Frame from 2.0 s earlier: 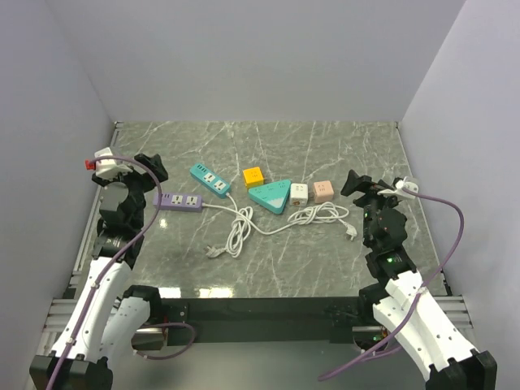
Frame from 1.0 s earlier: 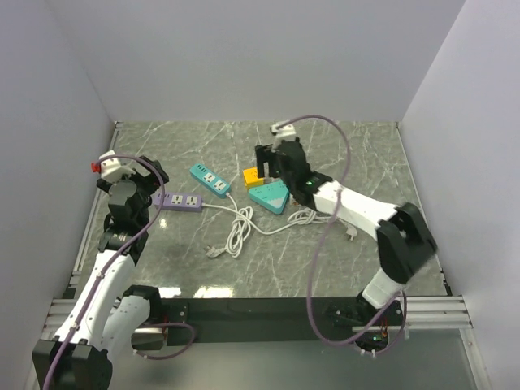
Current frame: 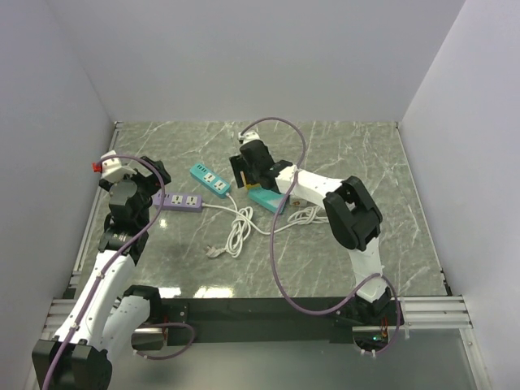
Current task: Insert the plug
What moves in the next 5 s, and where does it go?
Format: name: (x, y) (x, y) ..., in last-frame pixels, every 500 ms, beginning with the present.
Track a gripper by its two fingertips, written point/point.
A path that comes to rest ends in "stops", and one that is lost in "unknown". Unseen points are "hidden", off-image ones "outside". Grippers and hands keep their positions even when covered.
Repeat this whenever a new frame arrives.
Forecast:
yellow cube plug adapter: (252, 179) (252, 179) (252, 179) (251, 175) (251, 172) (243, 195) (249, 203) (249, 203) (250, 203) (252, 202) (257, 196)
robot's left gripper: (133, 175)/(159, 161) (132, 175)/(158, 161) (132, 175)/(158, 161) (131, 175)/(157, 161) (145, 166)/(172, 159) (203, 171)/(221, 187) (224, 183)/(234, 204) (231, 190)/(237, 212) (240, 192)/(245, 211) (245, 195)/(249, 206) (247, 190)/(254, 197)
robot's right gripper: (239, 178)/(260, 171) (242, 177)/(263, 171) (243, 178)/(260, 173) (243, 182)/(259, 177) (246, 177)/(261, 172) (245, 197)/(248, 188) (254, 208)/(251, 195) (254, 208)/(250, 196) (254, 208)/(250, 195) (254, 205)/(254, 187) (260, 206)/(273, 176)

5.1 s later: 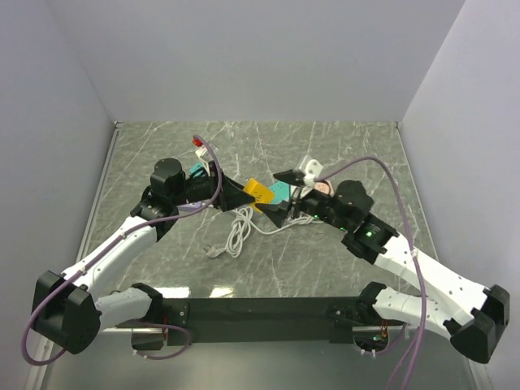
yellow cube plug adapter: (258, 194) (256, 193) (258, 182) (271, 160) (269, 160) (268, 164) (271, 166) (272, 167) (273, 167) stops
purple power strip: (178, 202) (178, 202) (178, 202) (178, 202) (178, 202) (178, 202) (178, 202) (178, 202) (178, 201) (183, 196) (190, 194)
robot's left gripper: (248, 191)/(254, 197) (247, 191)/(253, 198) (242, 184)/(251, 192) (202, 161)/(223, 169) (153, 175)/(178, 164) (139, 188)/(161, 173) (143, 199)/(165, 185) (147, 205)/(169, 191) (154, 204)/(177, 191) (166, 200)/(188, 189) (164, 192)/(186, 182)
robot's right gripper: (255, 202)/(272, 175) (246, 206)/(266, 180) (244, 197)/(258, 179) (266, 164)/(282, 154) (265, 166)/(269, 158) (266, 170)/(270, 161) (268, 173)/(275, 164) (269, 173)/(276, 165) (269, 173)/(277, 164) (271, 174)/(279, 165) (274, 176)/(282, 165)

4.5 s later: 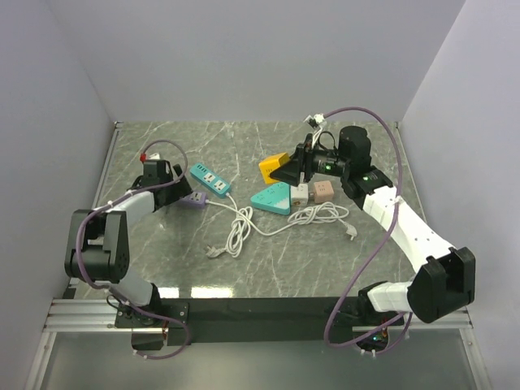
yellow cube plug adapter: (275, 167) (276, 170) (277, 173) (278, 175) (278, 176) (278, 180) (263, 188) (237, 201) (225, 210) stops
purple power strip: (183, 197) (190, 194) (197, 192) (208, 194) (228, 212) (227, 219) stops
teal rectangular power strip: (210, 180) (214, 181) (219, 182) (226, 185) (247, 194) (252, 198) stops
robot's left gripper: (166, 201)/(188, 190) (163, 193)/(186, 182) (171, 188)/(190, 181) (196, 187)/(211, 185) (227, 207)/(241, 210) (215, 205)/(234, 208) (209, 210)/(229, 211) (194, 212)/(216, 206) (189, 213)/(210, 206) stops
robot's right gripper: (270, 173)/(278, 165) (274, 176)/(282, 165) (273, 176)/(281, 166) (274, 181)/(281, 172) (273, 181)/(282, 172) (277, 185)/(289, 175) (262, 193)/(272, 181) (235, 211)/(240, 194) (226, 219)/(227, 201) stops

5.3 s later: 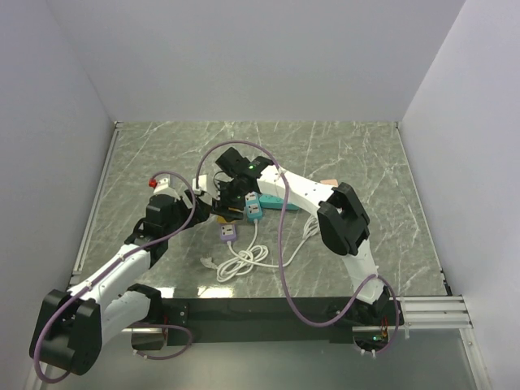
yellow cube plug adapter: (226, 211) (224, 211) (223, 211) (221, 213) (219, 216) (215, 219) (214, 219) (213, 219) (214, 217) (216, 215) (221, 211)
purple power strip: (227, 219) (225, 218) (224, 218) (224, 219) (221, 222) (218, 225) (216, 226) (215, 226) (216, 224) (217, 222) (221, 218)
robot's left gripper: (190, 213)/(210, 206) (190, 215)/(209, 208) (190, 219)/(209, 212) (190, 220)/(210, 213) (187, 222)/(207, 214) (182, 225)/(202, 217) (179, 227)/(200, 219) (179, 229)/(200, 221) (177, 232)/(197, 224) (176, 228)/(197, 219) (181, 215)/(200, 205)
robot's right gripper: (227, 221)/(226, 204) (225, 221)/(224, 204) (224, 221)/(223, 204) (222, 223)/(220, 206) (220, 225)/(218, 208) (216, 228)/(213, 210) (214, 228)/(212, 211) (214, 228)/(212, 211) (213, 229)/(210, 212) (217, 225)/(216, 207) (225, 218)/(224, 200)

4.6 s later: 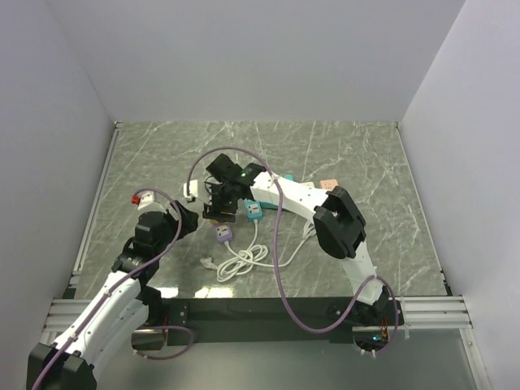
yellow cube plug adapter: (219, 213) (221, 210) (224, 207) (229, 207) (236, 207) (241, 206) (246, 206) (245, 213) (246, 215) stops
purple power strip: (219, 220) (222, 218) (224, 216) (229, 214) (235, 213) stops
robot's left gripper: (175, 223)/(196, 214) (184, 213)/(203, 204) (194, 210)/(210, 202) (206, 200)/(221, 194) (227, 194)/(242, 188) (229, 191)/(244, 186) (218, 191)/(233, 187) (223, 200)/(238, 199) (231, 208)/(245, 208) (242, 214)/(251, 213) (243, 215)/(251, 215)
robot's right gripper: (221, 221)/(220, 203) (225, 218)/(224, 200) (226, 217)/(226, 200) (230, 216)/(232, 199) (241, 217)/(246, 200) (245, 213)/(250, 196) (250, 217)/(255, 199) (247, 223)/(250, 205) (246, 222)/(249, 203) (250, 226)/(254, 207) (249, 225)/(255, 201)

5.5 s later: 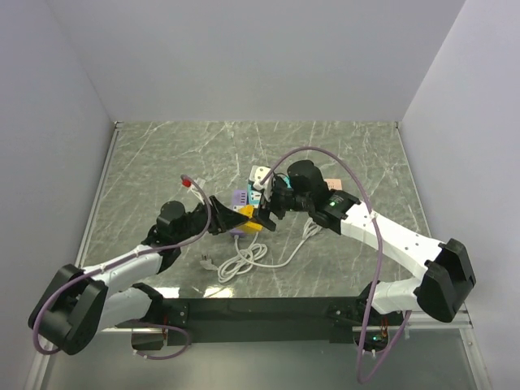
yellow cube plug adapter: (249, 219) (246, 215) (241, 211) (238, 208) (237, 208) (235, 195) (238, 200) (240, 205) stops
robot's left gripper: (241, 218)/(248, 217) (236, 213)/(241, 211) (231, 210)/(237, 207) (230, 209)/(235, 207) (229, 209)/(234, 207) (215, 205)/(223, 201) (207, 208)/(219, 204) (205, 209)/(218, 205) (205, 208)/(219, 204) (208, 203)/(222, 199) (216, 206)/(230, 202)
robot's right gripper: (250, 219)/(257, 192) (248, 224)/(254, 196) (240, 231)/(246, 204) (233, 222)/(240, 199) (235, 222)/(241, 202) (234, 207)/(241, 188) (239, 207)/(244, 190) (239, 212)/(242, 195) (239, 216)/(240, 199) stops

